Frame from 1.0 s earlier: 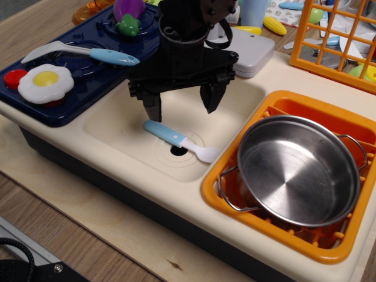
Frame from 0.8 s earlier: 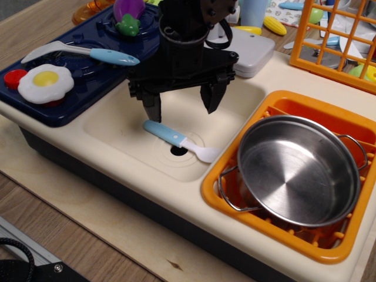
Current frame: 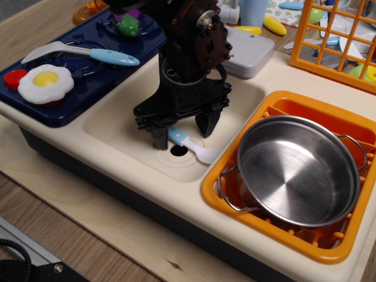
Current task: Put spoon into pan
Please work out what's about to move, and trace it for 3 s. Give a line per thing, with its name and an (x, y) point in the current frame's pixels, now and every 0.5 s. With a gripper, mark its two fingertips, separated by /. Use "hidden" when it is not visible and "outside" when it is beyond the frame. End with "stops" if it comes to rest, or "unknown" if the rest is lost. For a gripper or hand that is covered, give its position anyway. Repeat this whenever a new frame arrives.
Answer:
white spoon with blue handle: (183, 140) (177, 139) (159, 143) (151, 119) (135, 88) (158, 113) (188, 130)
black gripper: (162, 149)/(206, 137) (163, 144)/(190, 138) (148, 143)/(167, 140) (138, 120)/(160, 118) (121, 86)/(145, 88) (140, 110)/(167, 110) (169, 125)/(199, 124)

